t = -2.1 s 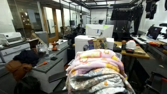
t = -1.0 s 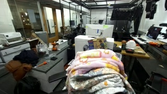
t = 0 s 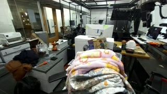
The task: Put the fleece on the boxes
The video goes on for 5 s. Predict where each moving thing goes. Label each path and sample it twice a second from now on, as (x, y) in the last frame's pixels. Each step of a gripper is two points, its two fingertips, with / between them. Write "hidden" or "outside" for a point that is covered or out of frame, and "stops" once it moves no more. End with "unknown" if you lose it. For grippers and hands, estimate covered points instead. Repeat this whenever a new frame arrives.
gripper: (148, 28)/(145, 27) (141, 39)/(137, 38) (134, 51)/(130, 50) (132, 57)/(128, 57) (128, 59)/(127, 58) (125, 60)/(126, 59) (116, 59)/(118, 59) (111, 56)/(115, 59) (108, 52)/(112, 56) (106, 49)/(110, 53) (107, 52)/(111, 57)

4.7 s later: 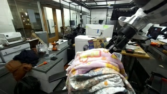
pink patterned fleece blanket: (95, 63) (95, 63) (95, 63) (95, 63) (94, 62) (92, 61) (90, 59) (89, 59) (88, 59) stops
grey and white patterned quilt: (99, 82) (99, 82) (99, 82) (99, 82) (99, 81) (98, 79) (97, 77) stops
black office chair: (87, 80) (87, 80) (87, 80) (87, 80) (87, 80) (85, 80) stops
gripper: (106, 49)/(110, 53) (108, 54)/(112, 60) (109, 59)/(114, 66) (109, 62)/(112, 66) (109, 63)/(110, 64) (106, 59)/(106, 60) (104, 54)/(104, 55) (105, 36)/(104, 36) (104, 17)/(103, 16) (102, 10)/(101, 10) (110, 4)/(107, 2)

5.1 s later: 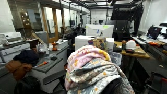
gripper: (111, 5)/(108, 2) (116, 25)/(112, 23) (117, 43)/(114, 44) (117, 49)/(114, 50) (115, 52)/(113, 52) (109, 54)/(107, 55) (108, 56)/(107, 59) (105, 56)/(105, 59) (103, 53)/(104, 57) (104, 51)/(105, 56) (106, 59)/(106, 62)

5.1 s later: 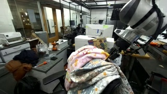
pink patterned fleece blanket: (86, 60) (86, 59) (86, 59) (86, 58) (87, 58) (89, 57) (90, 56) (89, 53) (88, 50) (87, 47) (85, 44)
gripper: (106, 61)/(106, 62) (107, 61)/(107, 62) (102, 57)/(102, 57) (94, 48)/(94, 48) (97, 61)/(97, 62) (97, 53)/(96, 53) (94, 44)/(94, 44) (90, 34)/(89, 34) (83, 27)/(83, 26) (81, 19)/(80, 18) (78, 12)/(78, 11)

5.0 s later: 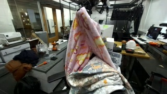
pink patterned fleece blanket: (85, 44) (85, 40) (87, 34) (89, 33) (91, 33) (94, 33) (96, 33) (99, 33) (100, 33) (101, 33) (102, 34)
gripper: (78, 12)/(78, 11) (79, 4)/(79, 4) outside outside outside outside outside outside outside outside outside

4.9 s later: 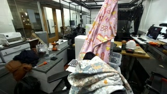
pink patterned fleece blanket: (102, 34) (104, 34) (106, 35) (109, 36) (107, 39) (106, 42) (105, 44) (105, 44) (105, 44) (104, 47) (103, 49)
gripper: outside outside outside outside outside outside outside (113, 2)/(107, 1) (117, 2)/(110, 1) (119, 1)/(112, 0) (120, 4)/(112, 4)

